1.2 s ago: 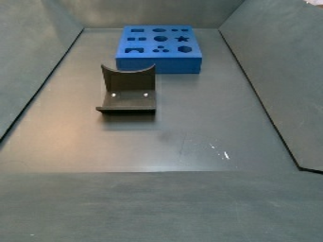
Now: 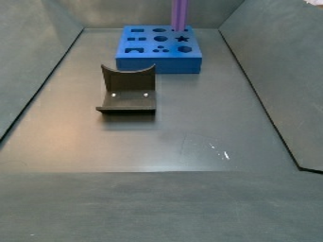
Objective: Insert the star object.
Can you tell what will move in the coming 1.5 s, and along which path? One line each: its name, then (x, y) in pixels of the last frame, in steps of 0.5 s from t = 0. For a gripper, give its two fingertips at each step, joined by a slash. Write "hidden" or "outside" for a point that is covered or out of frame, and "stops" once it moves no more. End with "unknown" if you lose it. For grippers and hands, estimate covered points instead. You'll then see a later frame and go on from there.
purple star peg: (180, 10) (182, 17) (189, 19) (187, 22)
robot gripper: outside outside (183, 7)/(199, 7) (181, 16)/(196, 16)

